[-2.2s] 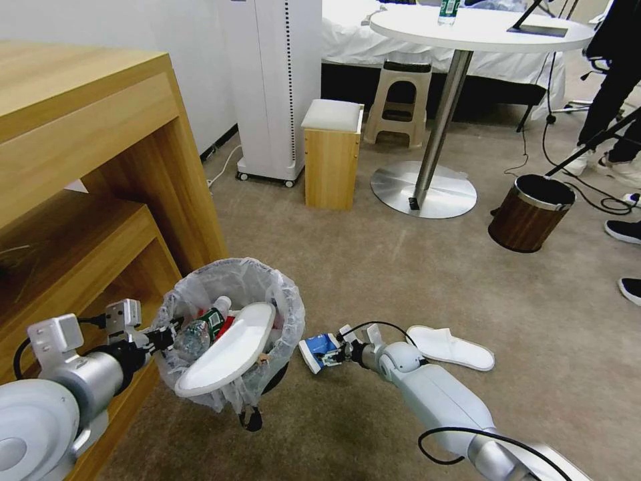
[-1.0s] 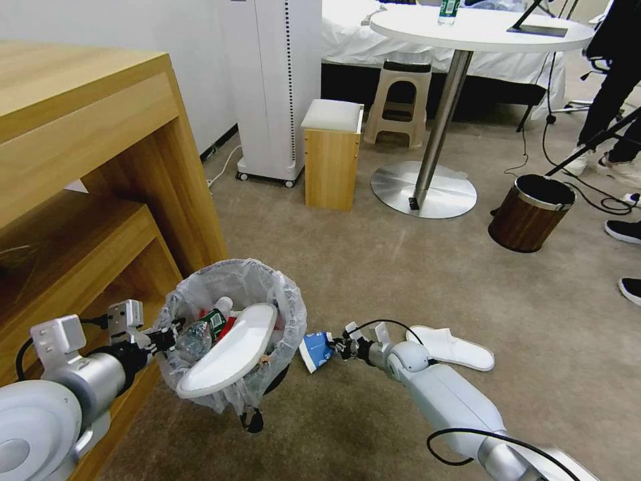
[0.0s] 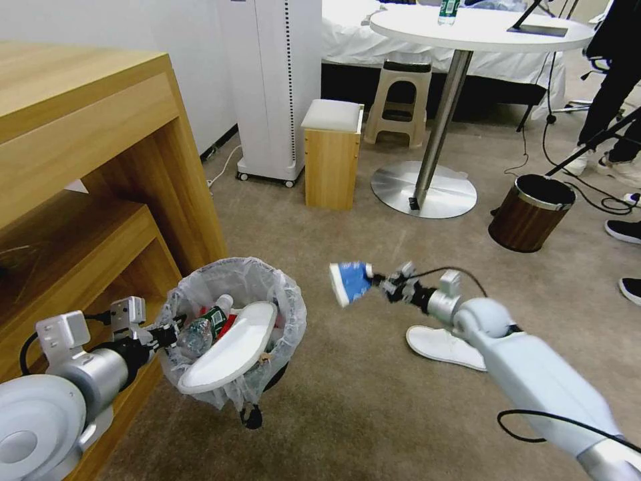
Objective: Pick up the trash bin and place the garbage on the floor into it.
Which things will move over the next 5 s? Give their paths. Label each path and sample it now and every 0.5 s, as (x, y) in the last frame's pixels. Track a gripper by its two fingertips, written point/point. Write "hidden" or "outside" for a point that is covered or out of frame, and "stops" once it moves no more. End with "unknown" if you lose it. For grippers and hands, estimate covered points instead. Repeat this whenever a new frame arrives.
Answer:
trash bin with plastic liner: (232, 338) (242, 343) (247, 345) stops
blue and white paper cup: (351, 282) (324, 226) (287, 239) (268, 263) (263, 281) (255, 285) (254, 292) (265, 302) (256, 304) (247, 307) (243, 307)
robot's left gripper: (184, 319)/(185, 319) (193, 323)/(194, 323) (200, 325)/(200, 325) stops
robot's right gripper: (368, 273)/(367, 274) (353, 215)/(352, 217) (301, 229)/(300, 230) (296, 259)/(295, 260) (288, 279)/(288, 280) (280, 269)/(279, 271) (279, 281)/(278, 283) (278, 279)/(275, 306) (306, 233)/(292, 269) (368, 192)/(344, 215) (411, 194)/(387, 221)

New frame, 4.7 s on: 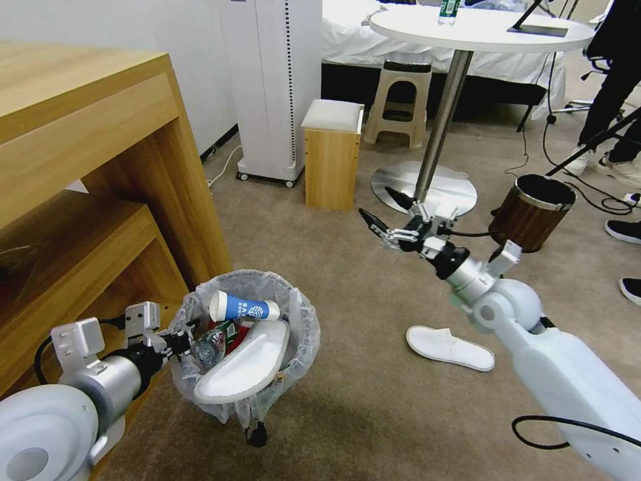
white slipper: (450, 348) (450, 348) (443, 345) (416, 335) (387, 325) (389, 326) (390, 336) (399, 376) (401, 390) stops
robot's right gripper: (391, 191)/(366, 214) (424, 194)/(399, 219) (448, 192)/(418, 212) (453, 192)/(421, 210) (452, 194)/(420, 212) (451, 195)/(419, 215) (445, 203)/(414, 222) (443, 203)/(413, 223) (434, 222)/(403, 243) (397, 298)/(378, 328) (379, 339)/(371, 374)

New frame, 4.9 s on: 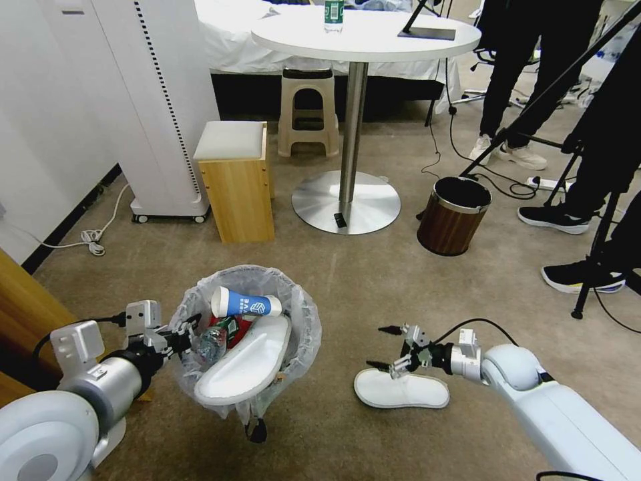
robot's right gripper: (380, 331)/(369, 363) (392, 359)/(388, 393) (404, 367)/(401, 399) (407, 366)/(401, 398) (400, 363)/(394, 388) (395, 377)/(394, 386) (400, 385)/(400, 386) (399, 378)/(398, 383) (401, 378)/(401, 402) (409, 376)/(409, 410) (412, 365)/(407, 397)

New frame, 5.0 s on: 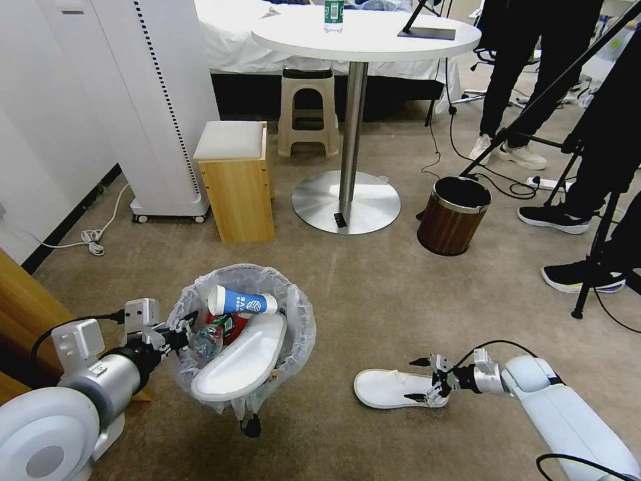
trash bin with plastic liner: (242, 343) (242, 342) (241, 342) (240, 340) (241, 341) (244, 342) (246, 344) (248, 345) (250, 346) (255, 349) (260, 352)
blue and white paper cup: (241, 302) (241, 301) (240, 301) (240, 300) (241, 300) (242, 301) (244, 303) (247, 304) (250, 305) (256, 307) (261, 309)
white slipper: (401, 389) (401, 389) (401, 390) (402, 390) (392, 369) (374, 333) (357, 297) (331, 254) (305, 222) (278, 236) (250, 250)
robot's left gripper: (196, 315)/(196, 315) (195, 314)/(195, 314) (194, 314)/(195, 314) (194, 312)/(194, 312) (194, 312)/(194, 312) (194, 311)/(194, 311) (199, 315)/(200, 315) (201, 316)/(201, 316) (204, 317)/(204, 317) (217, 318)/(218, 318) (220, 319)/(220, 319)
robot's right gripper: (412, 365)/(407, 397) (400, 364)/(395, 396) (391, 369)/(387, 394) (393, 386)/(392, 393) (395, 382)/(395, 382) (393, 363)/(393, 363) (364, 292)/(364, 292) (351, 249)/(351, 249) (328, 217)/(328, 217) (275, 238)/(275, 238) (266, 241)/(266, 241)

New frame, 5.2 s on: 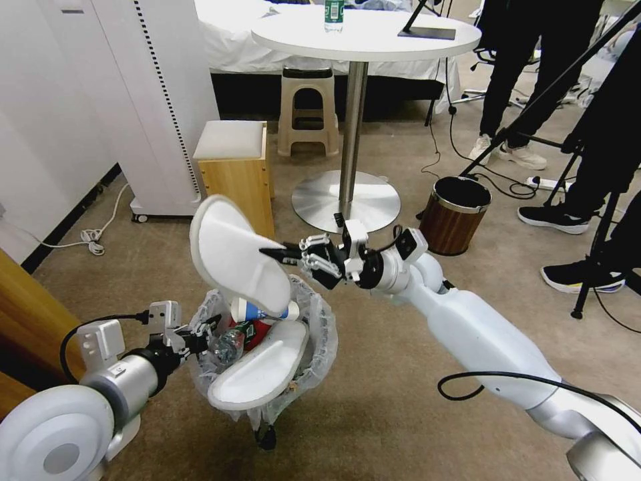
trash bin with plastic liner: (262, 353) (259, 350) (256, 348) (243, 352) (223, 361) (211, 372) (215, 376) (221, 373) (223, 368) (219, 373) (214, 376)
white slipper: (239, 256) (237, 278) (234, 301) (223, 315) (205, 323) (193, 332) (196, 336) (201, 334) (204, 333) (202, 338) (197, 337)
robot's left gripper: (219, 318)/(219, 318) (219, 317)/(219, 317) (216, 316)/(216, 316) (190, 319)/(190, 319) (172, 337)/(173, 337) (165, 354)/(165, 354) (174, 368)/(175, 368) (183, 360)/(183, 360) (185, 355)/(185, 355) (183, 361)/(184, 361) (162, 357)/(186, 347)
robot's right gripper: (264, 256)/(264, 257) (265, 261)/(266, 270) (274, 243)/(277, 280) (363, 161)/(336, 187) (463, 166)/(425, 180) (481, 176)/(442, 190) (468, 186)/(429, 201) (462, 188)/(424, 203) stops

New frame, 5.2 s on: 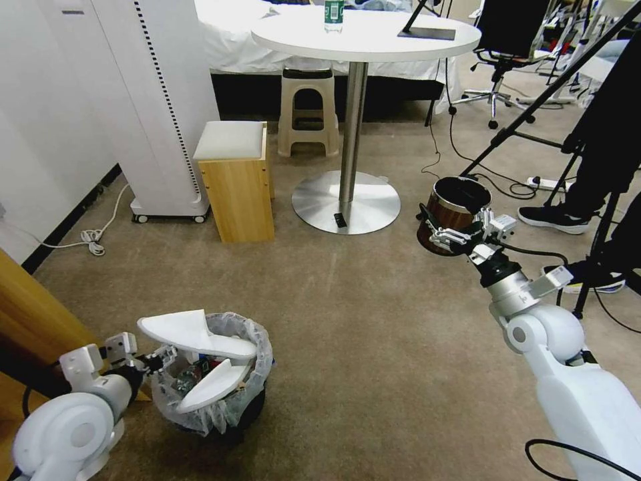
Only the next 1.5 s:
robot's left gripper: (143, 359)/(177, 345) (136, 316)/(187, 305) (126, 275)/(184, 283) (95, 293)/(156, 298)
robot's right gripper: (459, 191)/(422, 206) (469, 198)/(431, 210) (557, 232)/(502, 238) (618, 280)/(551, 278)

